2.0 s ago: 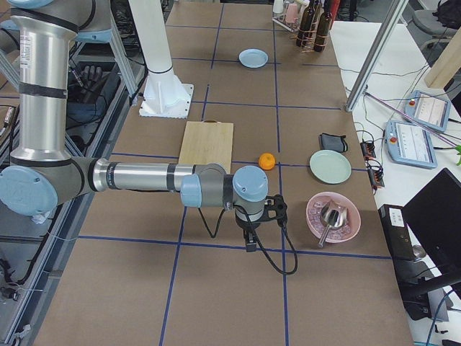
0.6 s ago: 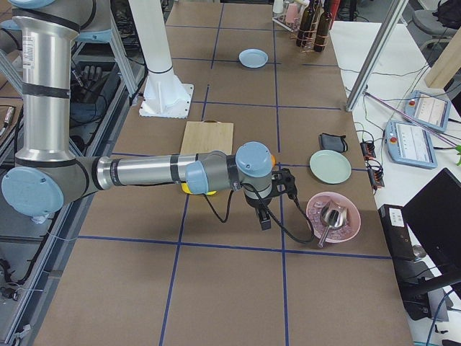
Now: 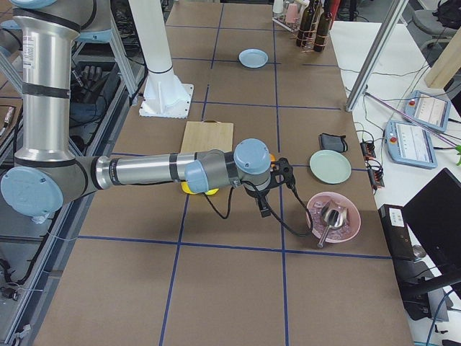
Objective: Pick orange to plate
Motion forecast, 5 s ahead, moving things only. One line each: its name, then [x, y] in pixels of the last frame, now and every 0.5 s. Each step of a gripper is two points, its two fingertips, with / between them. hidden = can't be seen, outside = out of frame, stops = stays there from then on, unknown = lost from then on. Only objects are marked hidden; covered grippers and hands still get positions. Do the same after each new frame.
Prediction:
light blue plate: [254, 58] [254, 58] [254, 58] [254, 58] [255, 60] [259, 67] [264, 73] [266, 81] [258, 99] [255, 105] [255, 105]
robot's left gripper: outside [269, 17]/[265, 22] [260, 38]/[259, 44] [256, 47]/[255, 52] [254, 50]/[254, 53] [255, 52]/[255, 52] [262, 57]/[262, 57] [265, 77]/[265, 77] [255, 95]/[255, 95] [255, 93]/[255, 95] [265, 63]/[262, 69]
robot's right gripper: [256, 187]/[264, 211] [252, 188]/[260, 212] [251, 190]/[258, 214] [250, 190]/[257, 215] [250, 191]/[257, 215] [250, 191]/[257, 215] [249, 191]/[257, 215] [249, 192]/[256, 216] [249, 192]/[256, 217] [249, 192]/[256, 216] [253, 182]/[261, 205]

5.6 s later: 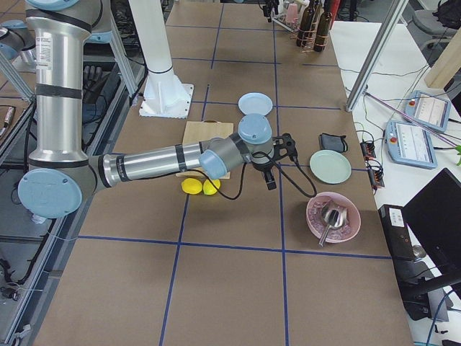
orange: hidden hidden hidden [267, 161] [267, 161] [267, 160] [269, 141] [268, 125] [264, 114] [260, 102] [260, 102]
robot's left gripper: [276, 15]/[270, 23] outside/[261, 1] outside stops
robot's right gripper: [264, 163]/[272, 184] [270, 140]/[279, 158] [266, 136]/[273, 152] [267, 148]/[274, 162] [267, 153]/[273, 167] [264, 154]/[271, 168] [268, 144]/[272, 155] [268, 107]/[270, 117] [262, 94]/[263, 102] stops

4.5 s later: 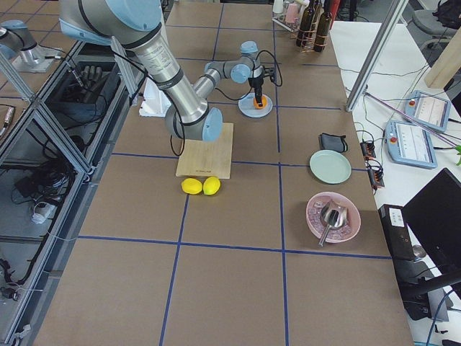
robot's right gripper: [261, 99]/[261, 107] [260, 95]/[260, 105] [270, 88]/[271, 99] [290, 115]/[298, 129] [291, 162]/[302, 181] [260, 208]/[265, 232] [244, 222]/[246, 246] stops

